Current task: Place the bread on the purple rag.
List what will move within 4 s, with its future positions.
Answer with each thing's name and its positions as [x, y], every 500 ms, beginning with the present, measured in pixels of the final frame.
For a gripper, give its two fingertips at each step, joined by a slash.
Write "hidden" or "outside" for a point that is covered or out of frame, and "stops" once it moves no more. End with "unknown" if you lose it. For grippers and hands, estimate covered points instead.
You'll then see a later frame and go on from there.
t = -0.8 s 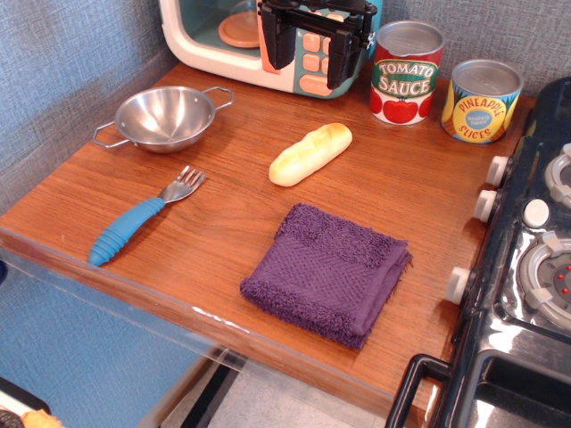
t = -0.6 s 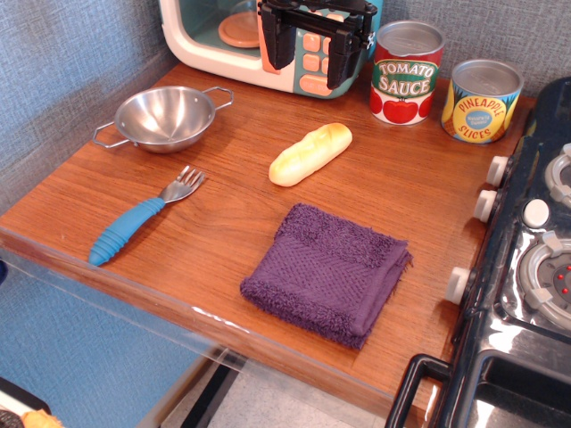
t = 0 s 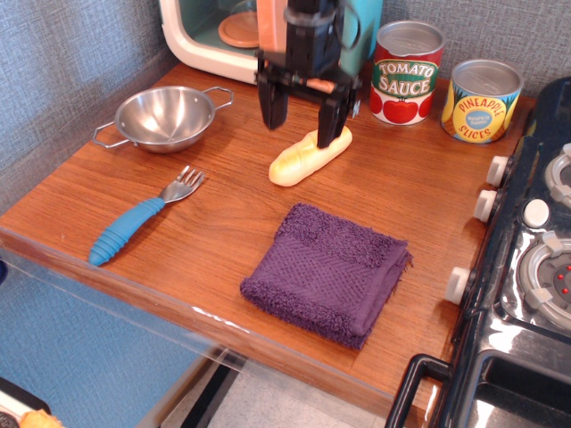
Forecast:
yellow toy bread loaf: [310, 154] [306, 152] [299, 148] [342, 141] [359, 225] [344, 242] [330, 258] [319, 272] [319, 272]
black robot gripper: [274, 127]/[325, 145] [280, 153]/[324, 170] [286, 141]/[319, 157] [321, 138]/[365, 154] [337, 218]/[388, 238] [321, 194]/[379, 214] [305, 170]/[369, 190] [289, 149]/[357, 168] [271, 134]/[335, 152]

